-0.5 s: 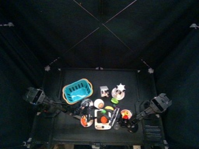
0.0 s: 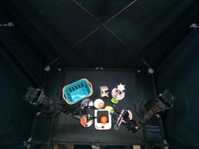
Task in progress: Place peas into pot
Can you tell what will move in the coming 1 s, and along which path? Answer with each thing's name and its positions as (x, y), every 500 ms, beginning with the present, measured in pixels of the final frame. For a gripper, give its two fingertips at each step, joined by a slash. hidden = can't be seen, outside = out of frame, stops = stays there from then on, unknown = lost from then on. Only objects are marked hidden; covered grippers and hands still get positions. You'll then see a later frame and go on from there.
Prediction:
green toy peas: (112, 112) (119, 111) (123, 114)
right gripper: (112, 114)/(113, 110) (119, 113)/(121, 110) (122, 115)/(124, 112)

